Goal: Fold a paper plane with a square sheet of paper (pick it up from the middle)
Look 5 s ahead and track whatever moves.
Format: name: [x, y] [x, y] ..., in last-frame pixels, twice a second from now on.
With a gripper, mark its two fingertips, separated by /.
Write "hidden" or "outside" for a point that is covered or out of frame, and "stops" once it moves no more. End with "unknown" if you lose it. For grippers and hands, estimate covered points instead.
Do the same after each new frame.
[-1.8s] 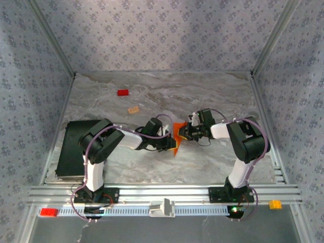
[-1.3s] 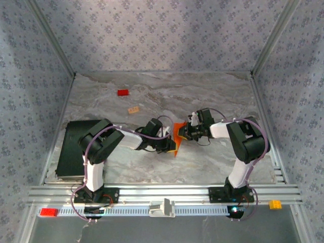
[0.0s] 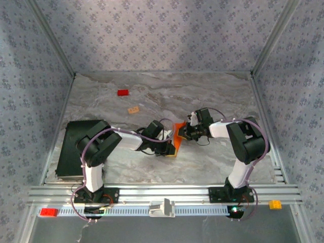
robot's left gripper: [176, 155]/[176, 155] [176, 156]/[176, 156] [174, 160]/[175, 160] [175, 151]/[176, 151] [183, 142]/[183, 142] [182, 145]/[182, 145] [179, 149]/[179, 149] [176, 158]/[176, 158] [170, 153]/[170, 153] [178, 144]/[178, 144] [177, 147]/[177, 147]

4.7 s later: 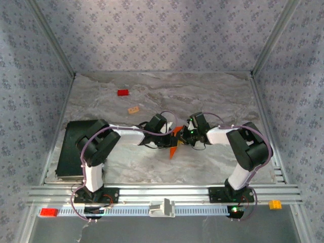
robot's right gripper: [176, 138]/[177, 139] [176, 138]/[178, 139] [181, 132]/[182, 133] [178, 136]/[179, 136] [184, 128]/[185, 129] [188, 122]/[190, 123] [181, 128]/[182, 129] [181, 133]/[182, 134] stops

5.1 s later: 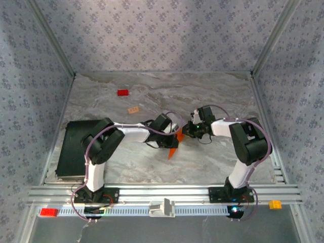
robot's left gripper: [178, 148]/[178, 148] [171, 157]/[171, 157] [176, 142]/[176, 142] [176, 145]/[177, 145] [177, 145]/[177, 145] [176, 145]/[176, 145] [177, 145]/[178, 145] [171, 142]/[173, 141] [171, 144]/[173, 144] [172, 146]/[173, 146] [172, 147]/[174, 147]
robot's right gripper: [182, 133]/[183, 133] [182, 133]/[183, 133] [182, 133]/[183, 133] [185, 132]/[186, 133] [181, 131]/[182, 132] [191, 127]/[192, 128] [189, 134]/[191, 135] [185, 140]/[188, 142] [184, 141]/[187, 143] [183, 142]/[185, 143] [182, 145]/[184, 146]

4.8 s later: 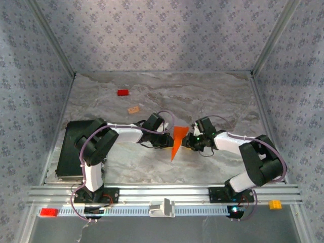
orange paper plane: [178, 140] [179, 140] [179, 140] [178, 139] [174, 134] stops
robot's left gripper: [172, 147]/[174, 146] [172, 148]/[174, 147] [173, 149]/[175, 148] [174, 149]/[174, 149] [174, 142]/[174, 142] [167, 142]/[167, 142] [168, 143]/[168, 143] [167, 143]/[168, 143] [165, 142]/[169, 142] [168, 139]/[173, 140] [168, 139]/[173, 139]
robot's right gripper: [182, 145]/[185, 146] [181, 146]/[184, 147] [181, 146]/[183, 147] [181, 146]/[183, 147] [182, 141]/[185, 143] [178, 135]/[182, 137] [173, 129]/[177, 132] [176, 134]/[177, 135] stops

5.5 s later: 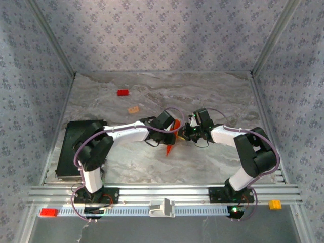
orange paper plane: [173, 135] [173, 135] [173, 135] [173, 136] [173, 136] [171, 135] [164, 133] [160, 133] [160, 133] [161, 133] [163, 133]
robot's left gripper: [169, 141]/[173, 141] [170, 141]/[172, 141] [169, 141]/[173, 142] [170, 142]/[171, 143] [170, 142]/[173, 143] [171, 143]/[171, 143] [161, 139]/[161, 139] [159, 139]/[160, 139] [158, 140]/[160, 140] [158, 141]/[160, 141] [159, 140]/[163, 141]
robot's right gripper: [177, 135]/[178, 135] [177, 135]/[178, 135] [177, 135]/[178, 135] [178, 135]/[178, 135] [178, 135]/[178, 135] [178, 134]/[178, 135] [182, 132]/[185, 134] stops

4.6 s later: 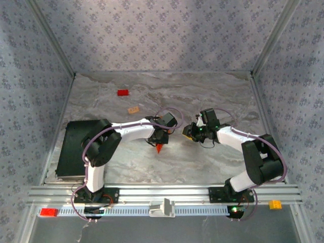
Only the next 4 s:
robot's left gripper: [158, 140]/[161, 141] [159, 140]/[163, 141] [159, 141]/[163, 140] [158, 141]/[163, 140] [157, 134]/[164, 133] [114, 116]/[130, 114] [88, 123]/[105, 120] [87, 117]/[104, 113] [88, 117]/[105, 114]
robot's right gripper: [183, 133]/[186, 135] [183, 133]/[186, 135] [185, 134]/[188, 136] [186, 134]/[189, 136] [190, 131]/[195, 133] [213, 112]/[229, 117] [220, 116]/[235, 117] [217, 117]/[234, 118] [217, 117]/[234, 117]

